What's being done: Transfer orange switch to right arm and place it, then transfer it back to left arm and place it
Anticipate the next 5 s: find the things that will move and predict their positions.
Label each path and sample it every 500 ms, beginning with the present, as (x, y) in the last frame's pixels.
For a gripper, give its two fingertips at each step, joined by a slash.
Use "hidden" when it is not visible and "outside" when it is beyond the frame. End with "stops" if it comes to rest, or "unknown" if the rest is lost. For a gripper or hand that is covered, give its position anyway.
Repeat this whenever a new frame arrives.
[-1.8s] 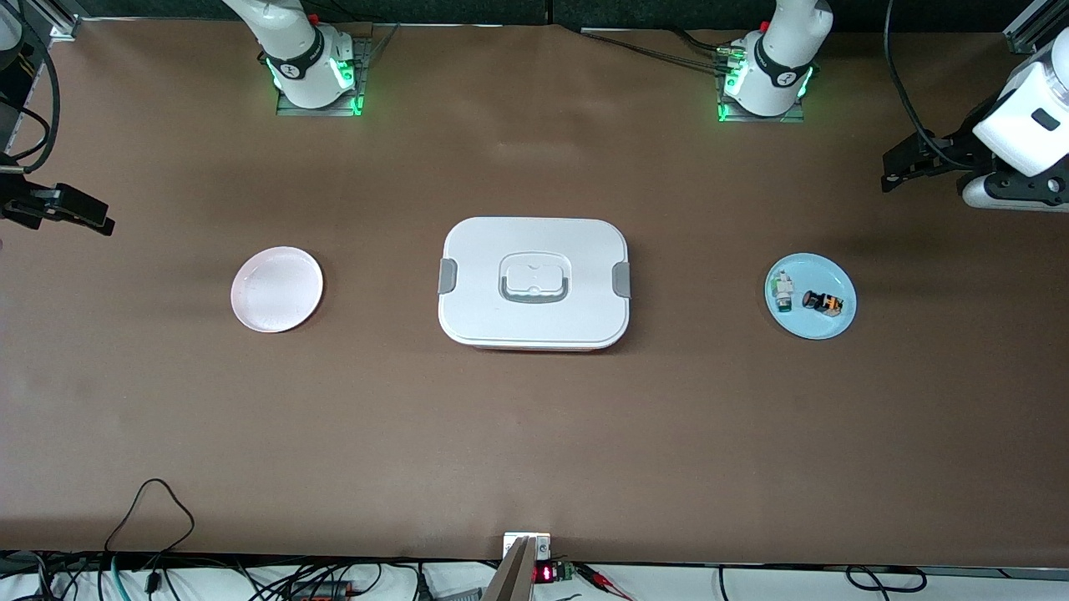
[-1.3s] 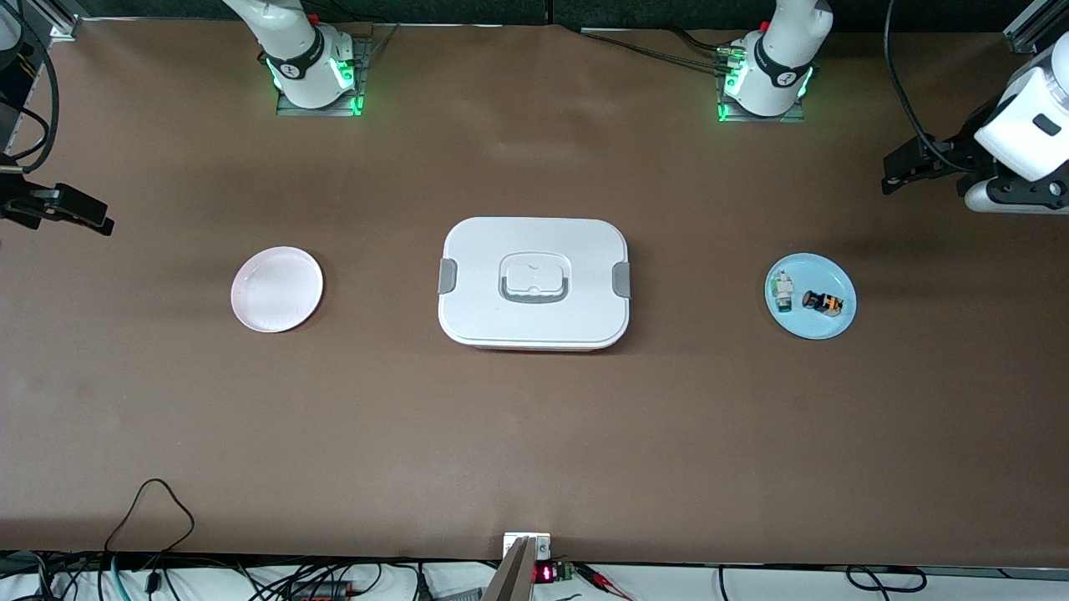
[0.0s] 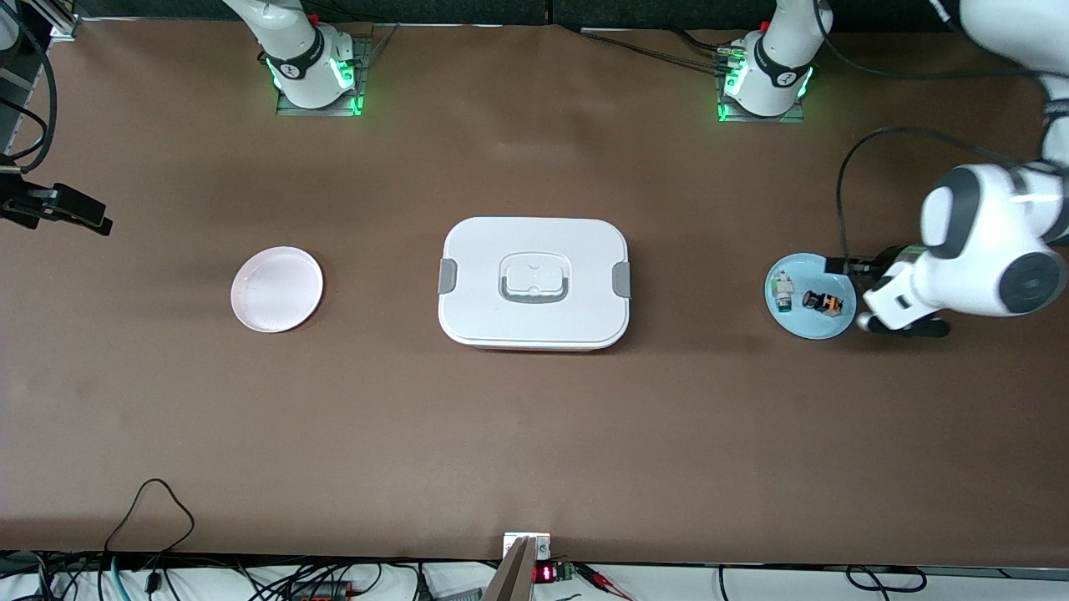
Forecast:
orange and black switch: (822, 304) (822, 304) (822, 304) (822, 304) (822, 304) (821, 301) (819, 281) (817, 262) (769, 229) (704, 198) (628, 184)
robot's left gripper: (828, 265)/(877, 268) (797, 278)/(842, 288) (803, 292)/(846, 307) (810, 298)/(852, 315) (804, 295)/(844, 312) (806, 295)/(838, 308) (811, 287)/(841, 300) (809, 260)/(841, 276) (763, 223)/(788, 249) (685, 177)/(702, 214) (620, 153)/(631, 196)
robot's right gripper: (42, 222)/(108, 229) (41, 222)/(107, 229) (42, 222)/(108, 229) (42, 223)/(108, 229) (43, 223)/(108, 230) (62, 227)/(125, 232) (71, 223)/(134, 227) (91, 211)/(150, 213) (146, 215)/(193, 212) (238, 224)/(260, 212) (297, 227)/(298, 210)

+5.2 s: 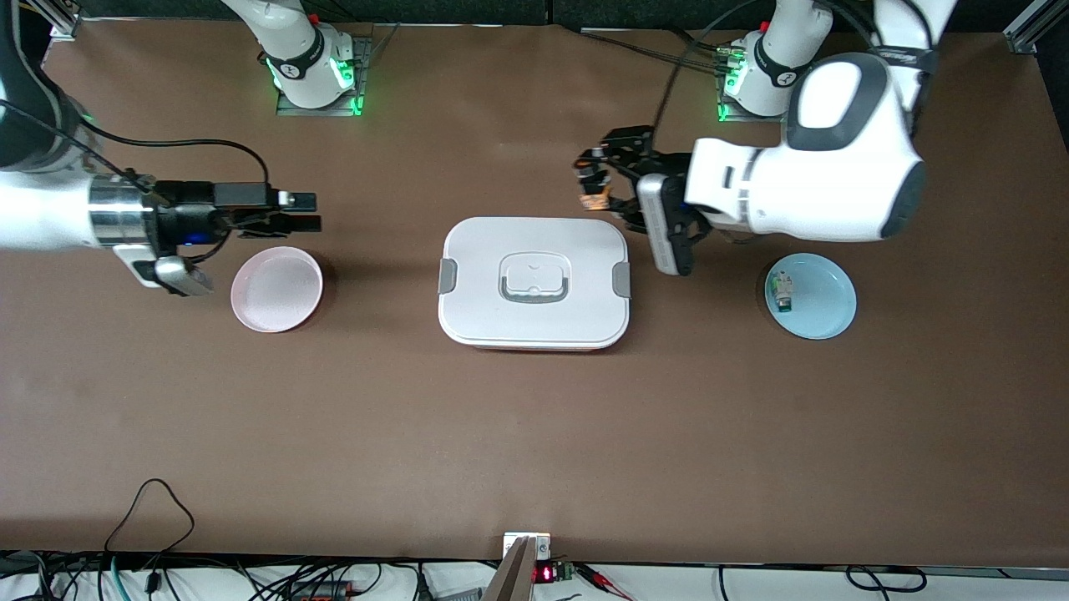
orange and black switch: (591, 182) (523, 169) (494, 188) (477, 219) (444, 220) (429, 217) stops
robot's left gripper: (582, 158)/(595, 200) (503, 145)/(522, 187) (482, 160)/(509, 173) (463, 228)/(481, 189) (425, 242)/(436, 194) (416, 238)/(426, 188) (417, 239)/(426, 189) (417, 240)/(426, 189) (418, 242)/(428, 191) (418, 242)/(427, 191) (425, 254)/(436, 187)
robot's right gripper: (322, 222)/(318, 203) (358, 213)/(348, 196) (368, 214)/(359, 199) (375, 212)/(364, 196) (377, 214)/(360, 199) (412, 217)/(396, 198) (423, 224)/(400, 201) (438, 221)/(417, 198) (448, 218)/(434, 200) stops

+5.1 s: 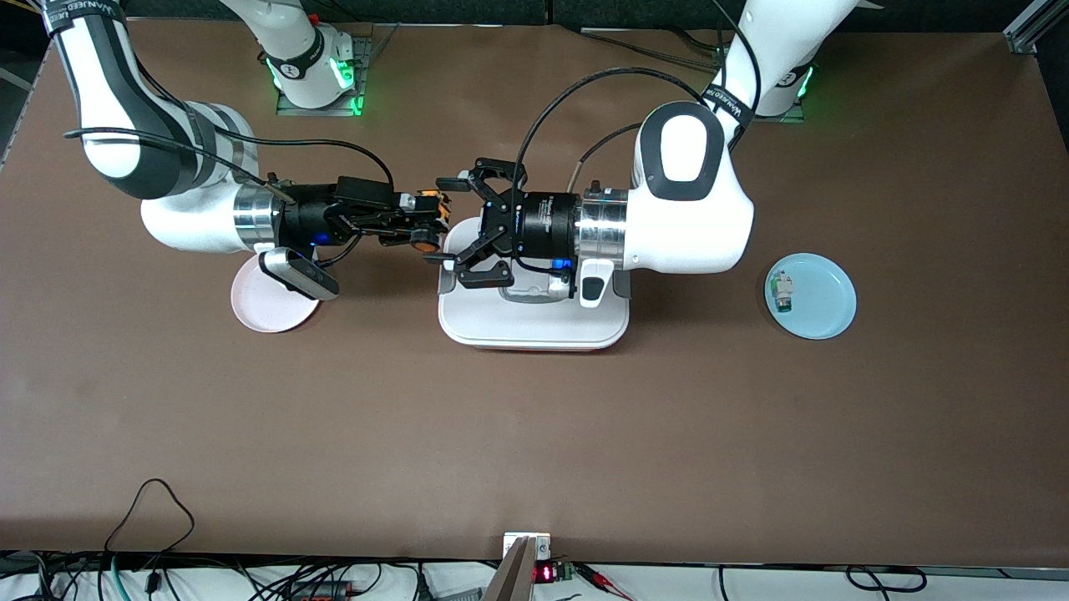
orange and black switch: (429, 220) (414, 230) (378, 248) (343, 266) (303, 275) (272, 284) (275, 290) (264, 289) (271, 291) (280, 288) (281, 284)
robot's left gripper: (425, 254)/(437, 187) (486, 261)/(506, 199) (577, 192)/(627, 177) (686, 207)/(745, 209) (810, 202)/(872, 204) (875, 166)/(940, 170) (841, 165)/(908, 169) (846, 176)/(913, 181) (853, 185)/(923, 191) stops
robot's right gripper: (447, 218)/(438, 205) (432, 229)/(425, 215) (396, 246)/(393, 233) (346, 265)/(354, 252) (288, 276)/(301, 261) (253, 292)/(265, 276) (253, 298)/(263, 281) (246, 297)/(253, 281) (261, 300)/(267, 284) (269, 298)/(274, 283) (267, 300)/(275, 276)

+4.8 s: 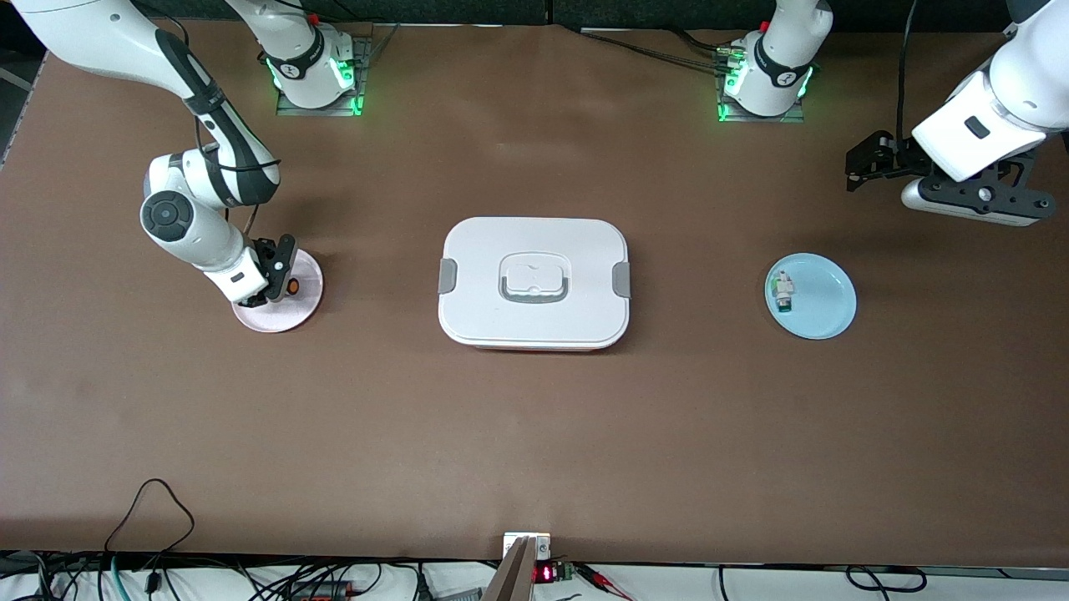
robot's right gripper: (272, 295)/(278, 278) (237, 320)/(257, 280) (186, 327)/(222, 285) (170, 304)/(224, 274) (161, 255)/(221, 245) (137, 243)/(197, 245) (67, 246)/(127, 260) (46, 234)/(107, 251) (53, 235)/(115, 250) (59, 240)/(122, 251) (63, 227)/(127, 236)

